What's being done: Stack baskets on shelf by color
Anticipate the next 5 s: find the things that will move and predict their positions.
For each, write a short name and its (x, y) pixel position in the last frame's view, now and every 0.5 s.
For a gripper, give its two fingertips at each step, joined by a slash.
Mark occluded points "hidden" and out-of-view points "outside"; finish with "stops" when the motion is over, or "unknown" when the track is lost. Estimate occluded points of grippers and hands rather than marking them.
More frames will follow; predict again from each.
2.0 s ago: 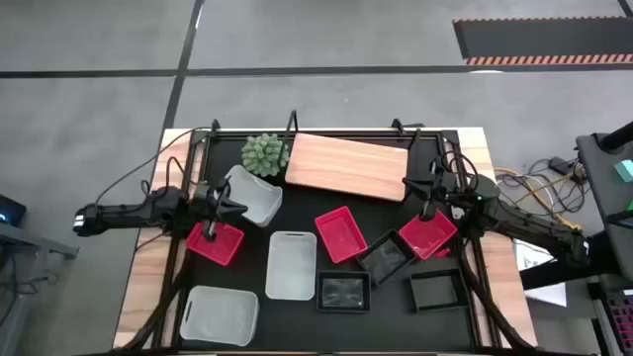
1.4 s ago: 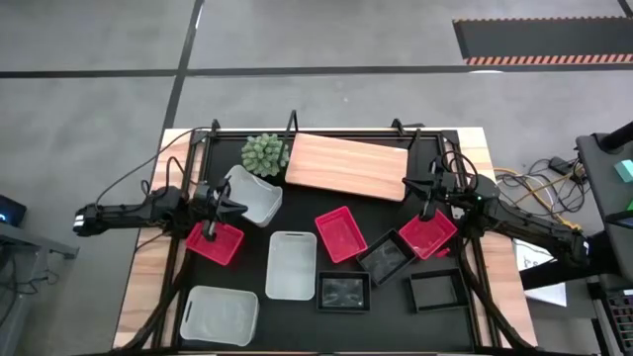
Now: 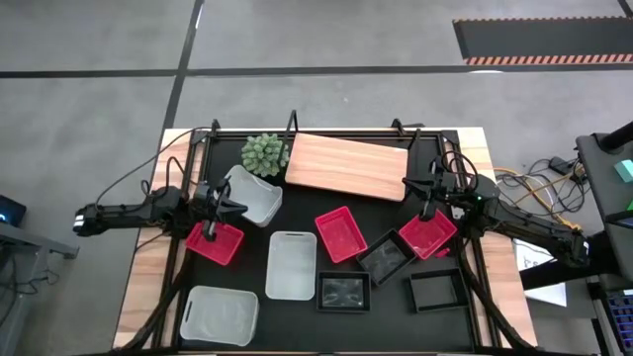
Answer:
left gripper: (247, 208)/(247, 210) (247, 208)/(247, 210) (247, 208)/(247, 210) (247, 208)/(247, 210) (242, 204)/(242, 206) (230, 195)/(230, 197) (238, 186)/(238, 188) (270, 190)/(270, 193) (316, 216)/(316, 219) (340, 235)/(340, 238) (354, 248)/(354, 251)
right gripper: (403, 179)/(403, 182) (403, 179)/(403, 182) (403, 179)/(403, 182) (403, 178)/(403, 181) (407, 176)/(407, 179) (414, 175)/(414, 178) (426, 173)/(426, 176) (434, 175)/(434, 178) (435, 180)/(435, 183) stops

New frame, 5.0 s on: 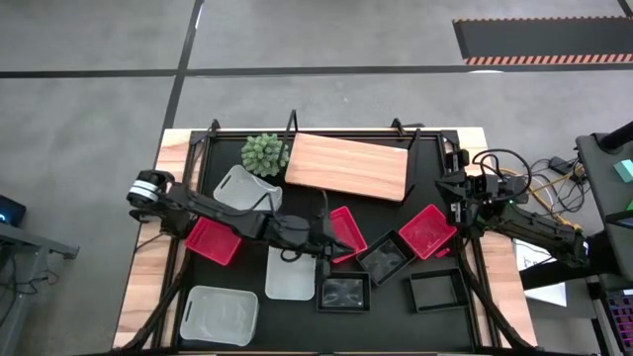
red plastic basket: (340, 234) (340, 234) (340, 234) (340, 234) (338, 232) (335, 228) (332, 224) (330, 222) (330, 222) (329, 222) (332, 212)
left gripper: (354, 248)/(354, 251) (355, 236)/(350, 251) (347, 223)/(337, 244) (337, 219)/(328, 239) (333, 219)/(325, 239) (333, 222)/(325, 241) (332, 225)/(325, 243) (331, 227)/(325, 242) (330, 227)/(325, 238) (328, 227)/(325, 234) (329, 218)/(326, 223)

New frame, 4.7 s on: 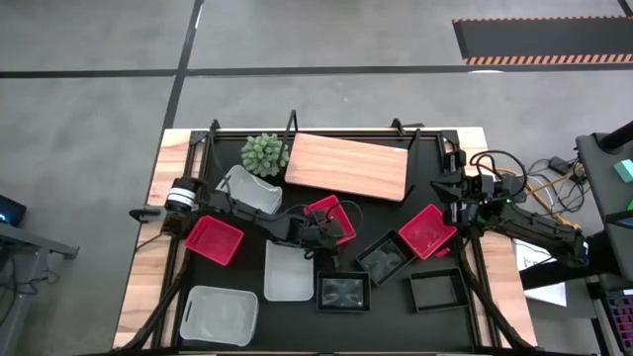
red plastic basket: (329, 222) (334, 206) (338, 190) (335, 167) (327, 157) (322, 153) (320, 153) (320, 153) (319, 153) (316, 154) (316, 158)
left gripper: (327, 227)/(324, 232) (330, 211)/(327, 216) (332, 195)/(329, 200) (328, 173)/(325, 177) (319, 161)/(316, 165) (313, 157)/(310, 161) (311, 156)/(308, 160) (310, 156)/(307, 160) (309, 156)/(306, 160) (307, 156)/(303, 161) (309, 156)/(300, 164)

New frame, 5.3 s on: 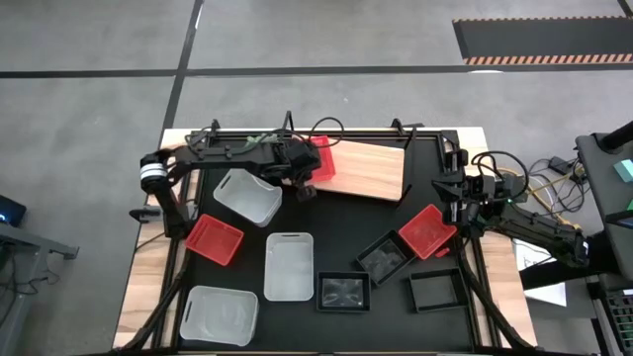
left gripper: (310, 155)/(299, 165) (312, 168)/(304, 183) (308, 171)/(300, 185) (315, 172)/(309, 186) (324, 174)/(319, 188) (319, 172)/(314, 185) (314, 172)/(310, 184) (309, 169)/(306, 181) (316, 173)/(311, 184) (319, 182)/(312, 191) (296, 181)/(290, 188)
right gripper: (431, 181)/(431, 184) (431, 181)/(431, 184) (431, 181)/(431, 184) (429, 181)/(429, 184) (427, 180)/(427, 183) (425, 179)/(425, 182) (424, 179)/(424, 182) (424, 179)/(424, 182) (414, 173)/(414, 176) (385, 156)/(385, 159) (348, 141)/(348, 144)

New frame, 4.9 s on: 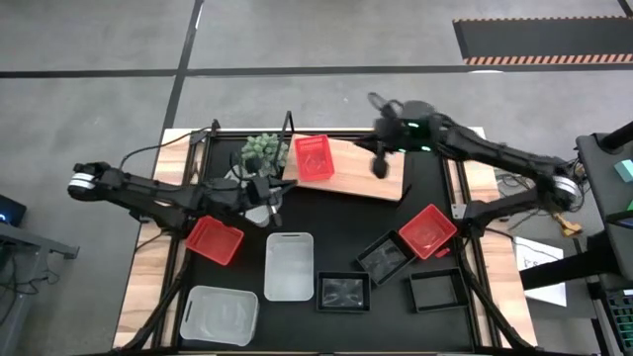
left gripper: (298, 181)/(292, 188) (287, 182)/(282, 188) (285, 181)/(280, 187) (284, 180)/(280, 186) (284, 180)/(280, 186) (284, 180)/(280, 186) (284, 181)/(280, 187) (285, 181)/(281, 188) (283, 180)/(280, 188) (282, 180)/(279, 188) (283, 189)/(281, 194)
right gripper: (353, 140)/(353, 143) (327, 142)/(327, 145) (325, 150)/(325, 153) (318, 156)/(318, 159) (318, 163)/(318, 167) (318, 170)/(318, 174) (320, 204)/(321, 212) (319, 233)/(321, 246) (310, 248)/(313, 262) (302, 262)/(305, 279) (298, 266)/(305, 279)

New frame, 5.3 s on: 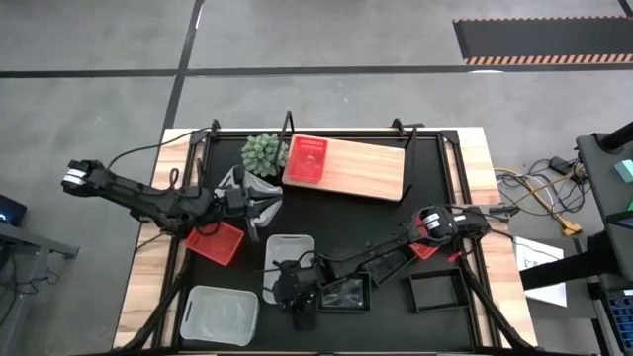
white plastic basket: (289, 269) (277, 271) (282, 268) (282, 268) (282, 268) (281, 266) (284, 268) (307, 234) (331, 191) (358, 161) (375, 157)
right gripper: (296, 269)/(306, 279) (293, 267)/(306, 276) (300, 259)/(312, 270) (298, 261)/(310, 270) (296, 264)/(309, 270) (299, 265)/(305, 267) (303, 264)/(308, 266) (327, 238)/(331, 240) (353, 199)/(357, 201) (379, 171)/(383, 173) (394, 165)/(398, 167)

